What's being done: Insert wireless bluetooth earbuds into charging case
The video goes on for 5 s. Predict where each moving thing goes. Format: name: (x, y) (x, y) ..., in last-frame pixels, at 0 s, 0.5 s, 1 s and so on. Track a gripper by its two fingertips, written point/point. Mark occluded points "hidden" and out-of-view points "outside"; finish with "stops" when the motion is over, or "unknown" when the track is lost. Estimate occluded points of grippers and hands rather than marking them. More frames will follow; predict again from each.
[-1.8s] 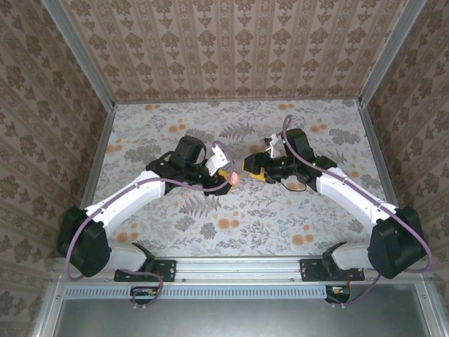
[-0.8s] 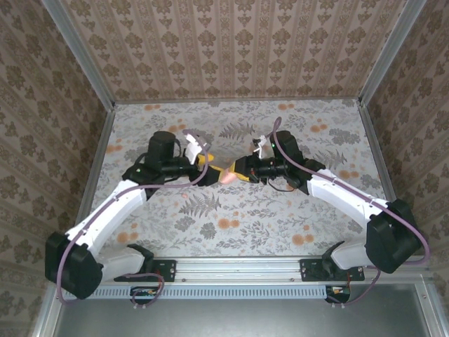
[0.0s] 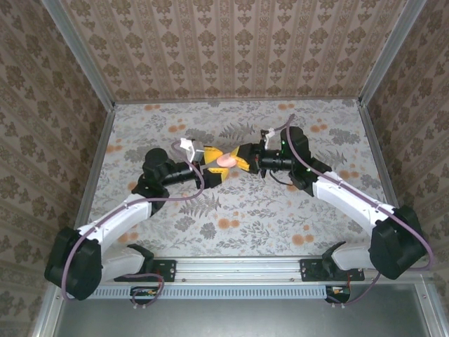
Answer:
pink charging case: (227, 160) (227, 157) (227, 156) (227, 156) (227, 156) (218, 159) (215, 162) (215, 165) (215, 167) stops
robot's left gripper: (224, 154)/(229, 169) (223, 154)/(228, 166) (226, 154)/(229, 165) (227, 153)/(229, 165) (229, 156)/(230, 164) (219, 160)/(221, 165) (214, 167)/(216, 173) (214, 168)/(216, 173) (213, 168)/(216, 173) (210, 167)/(212, 172) (211, 170)/(212, 175)
robot's right gripper: (236, 146)/(237, 150) (237, 142)/(238, 147) (238, 141)/(238, 145) (238, 141)/(238, 146) (238, 142)/(238, 147) (257, 139)/(263, 145) (232, 167)/(235, 167) (220, 161)/(222, 161) (220, 151)/(222, 151) (224, 147)/(231, 148) (222, 162)/(234, 159)

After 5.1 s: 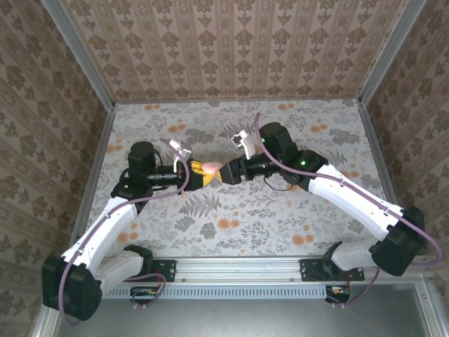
pink charging case: (212, 168) (211, 167) (213, 164) (207, 161) (198, 162) (191, 167) (183, 171) (181, 167) (179, 165) (178, 168) (177, 170)
robot's left gripper: (212, 171)/(213, 176) (211, 169)/(212, 174) (213, 171)/(214, 176) (209, 168)/(210, 172) (193, 169)/(195, 174) (184, 177)/(187, 183) (182, 178)/(186, 183) (181, 176)/(185, 181) (179, 170)/(184, 175) (177, 173)/(182, 178) (177, 176)/(182, 181)
robot's right gripper: (220, 164)/(232, 161) (218, 160)/(231, 157) (228, 142)/(241, 143) (235, 143)/(248, 144) (224, 159)/(233, 161) (191, 193)/(196, 193) (181, 199)/(183, 198) (188, 192)/(190, 192) (197, 184)/(200, 184) (195, 188)/(200, 189) (195, 188)/(200, 189)

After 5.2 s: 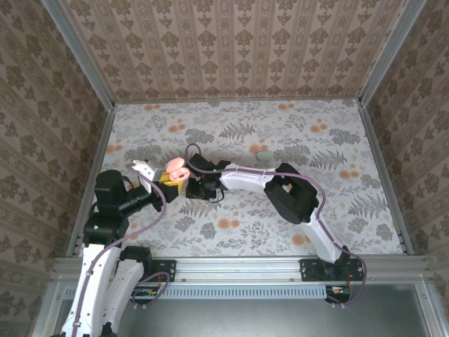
pink charging case: (177, 170) (177, 166) (176, 166) (176, 166) (175, 166) (175, 166) (177, 166) (194, 166) (212, 163) (217, 163) (218, 165)
pink earbud: (186, 192) (186, 192) hidden hidden hidden hidden hidden hidden (229, 171) hidden hidden
robot's left gripper: (177, 176)/(182, 181) (176, 173)/(182, 177) (176, 172)/(181, 176) (175, 172)/(180, 177) (175, 173)/(180, 177) (175, 173)/(180, 177) (175, 173)/(181, 177) (191, 169)/(195, 174) (213, 168)/(217, 173) (216, 167)/(220, 173) (217, 169)/(221, 175)
robot's right gripper: (195, 188)/(200, 189) (196, 187)/(203, 189) (193, 184)/(199, 185) (188, 181)/(196, 183) (186, 181)/(194, 183) (186, 182)/(191, 183) (198, 178)/(200, 179) (234, 154)/(237, 155) (249, 152)/(252, 153) (226, 158)/(229, 158) (223, 158)/(226, 158)

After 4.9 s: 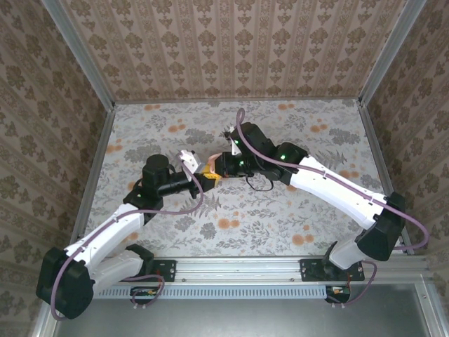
pink charging case: (218, 164) (219, 165) (219, 166) (218, 166) (217, 166) (210, 166) (204, 167) stops
robot's left gripper: (217, 168)/(221, 174) (218, 170)/(222, 176) (218, 171)/(222, 177) (218, 170)/(222, 177) (215, 167)/(219, 173) (204, 167)/(209, 172) (202, 170)/(206, 176) stops
robot's right gripper: (222, 157)/(225, 158) (223, 157)/(227, 157) (221, 158)/(226, 159) (219, 158)/(228, 159) (229, 147)/(237, 148) (240, 145)/(247, 146) (228, 155)/(234, 157) (228, 154)/(233, 156) (232, 156)/(239, 159) stops

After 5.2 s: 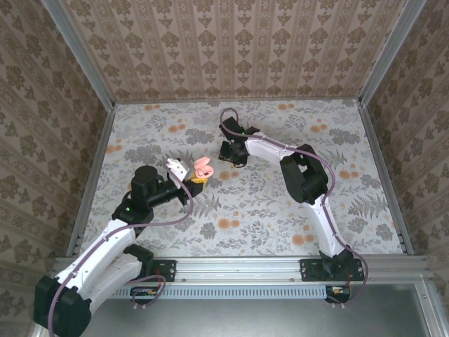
pink charging case: (203, 168) (203, 168) (203, 168) (211, 165) (214, 167) (217, 169) (217, 170) (217, 170) (217, 170) (220, 169) (223, 170)
pink earbud: (200, 173) (200, 173) (201, 173) (209, 170) (211, 172) (213, 174) (213, 175) (213, 175) (214, 175) (216, 174) hidden
robot's left gripper: (201, 172)/(206, 178) (201, 172)/(206, 178) (202, 172)/(207, 178) (211, 169)/(215, 175) (214, 170)/(218, 176) (215, 173)/(219, 179) (216, 173)/(219, 179) (216, 173)/(219, 180) (216, 173)/(219, 180) (218, 174)/(221, 180) (225, 173)/(227, 180)
robot's right gripper: (231, 152)/(238, 154) (233, 152)/(237, 153) (241, 154)/(244, 155) (252, 148)/(255, 148) (231, 153)/(234, 152) (230, 157)/(233, 155) (228, 160)/(232, 158) (224, 162)/(231, 158) (225, 161)/(234, 158) (239, 145)/(248, 144) (226, 149)/(232, 150)

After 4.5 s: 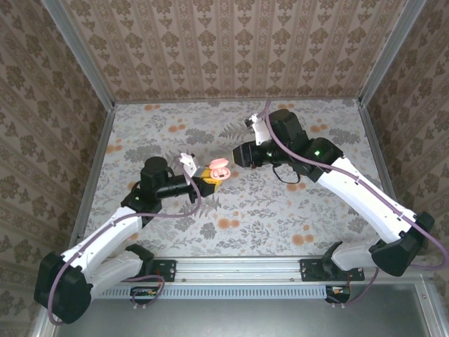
robot's left gripper: (219, 174)/(221, 180) (225, 173)/(227, 180) (226, 171)/(228, 178) (225, 168)/(227, 175) (220, 164)/(226, 177) (191, 162)/(208, 180) (165, 170)/(187, 176) (155, 170)/(179, 173) (133, 173)/(159, 171) (139, 173)/(164, 173) (140, 158)/(164, 159)
robot's right gripper: (239, 145)/(248, 144) (226, 149)/(232, 150) (240, 156)/(249, 159) (228, 155)/(236, 161) (226, 153)/(229, 157) (227, 155)/(231, 159) (222, 166)/(226, 168) (227, 162)/(246, 170) (279, 139)/(307, 142) (327, 164)/(353, 172) (316, 153)/(341, 158)

